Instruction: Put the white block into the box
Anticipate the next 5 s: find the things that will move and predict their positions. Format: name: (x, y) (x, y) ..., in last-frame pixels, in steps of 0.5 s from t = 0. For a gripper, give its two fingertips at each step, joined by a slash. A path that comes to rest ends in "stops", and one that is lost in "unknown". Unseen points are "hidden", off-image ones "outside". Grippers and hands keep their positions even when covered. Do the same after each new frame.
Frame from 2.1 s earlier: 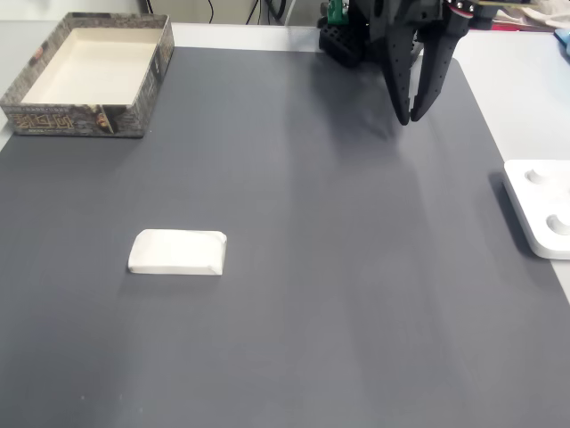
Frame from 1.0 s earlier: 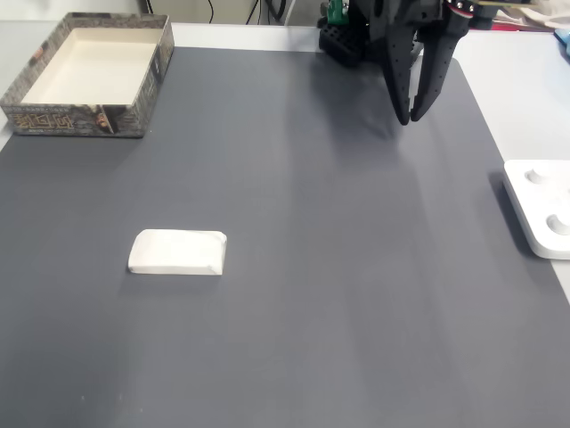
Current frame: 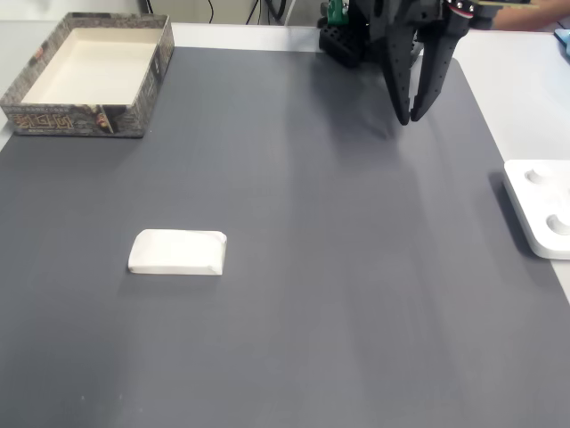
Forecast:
black robot gripper: (404, 124)/(414, 120) (404, 124)/(414, 120) (394, 121)/(405, 118) (384, 119)/(395, 116) (374, 116)/(386, 113) (331, 129)/(343, 127) (278, 150)/(291, 149) (211, 182)/(224, 183) (170, 221)/(182, 221) (163, 205)/(174, 205) (164, 203)/(175, 202)

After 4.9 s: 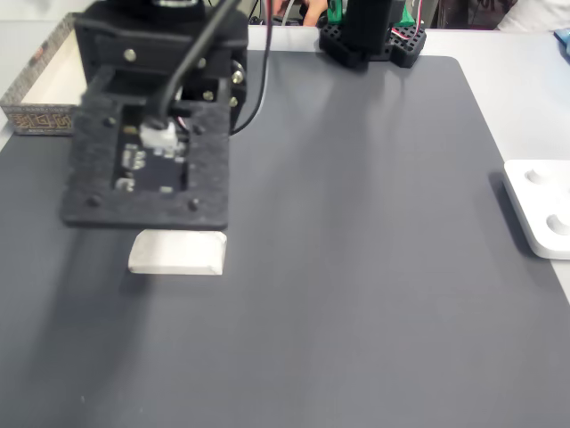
black robot gripper: (164, 202)/(175, 201) (163, 215)/(175, 208) (175, 217)/(185, 202) (164, 228)/(182, 197) (150, 241)/(178, 192) (138, 254)/(174, 189) (151, 278)/(185, 213) (156, 286)/(189, 222) (155, 287)/(188, 224) (164, 280)/(186, 237) (169, 277)/(189, 237)

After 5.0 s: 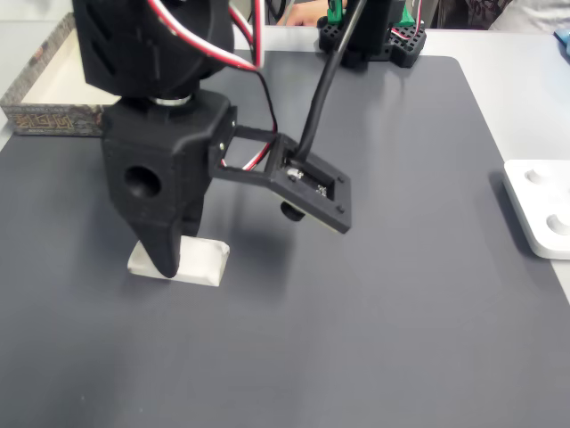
white block: (179, 259) (179, 259) (184, 252) (167, 189) (169, 110) (173, 51) (102, 12) (79, 32) (85, 53) (97, 69) (95, 69)
black robot gripper: (169, 277)/(189, 237) (173, 276)/(192, 238) (177, 267)/(197, 230) (154, 197)/(185, 167) (150, 112)/(189, 96) (152, 47)/(194, 47) (84, 4)/(124, 10) (61, 27)/(100, 32) (68, 50)/(105, 53) (82, 66)/(117, 68) (80, 64)/(116, 67)

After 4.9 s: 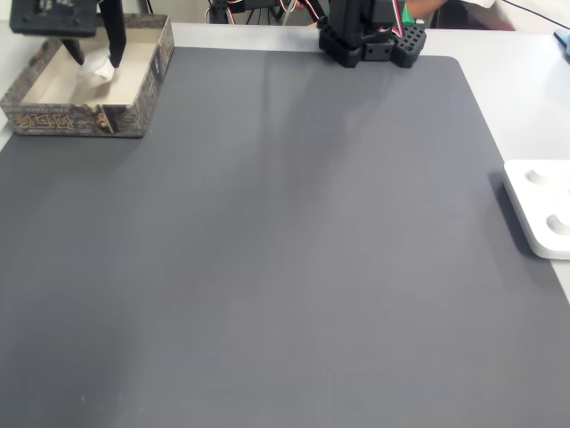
white block: (95, 69) (92, 70) (91, 76) (91, 83) stops
black robot gripper: (81, 64)/(116, 67) (74, 63)/(116, 69) (87, 43)/(138, 51) (101, 24)/(160, 33) (213, 42)/(246, 44) (341, 62)/(351, 62) (401, 90)/(412, 86) (406, 111)/(417, 106) (403, 125)/(414, 121) (396, 121)/(407, 117) (390, 123)/(401, 119)

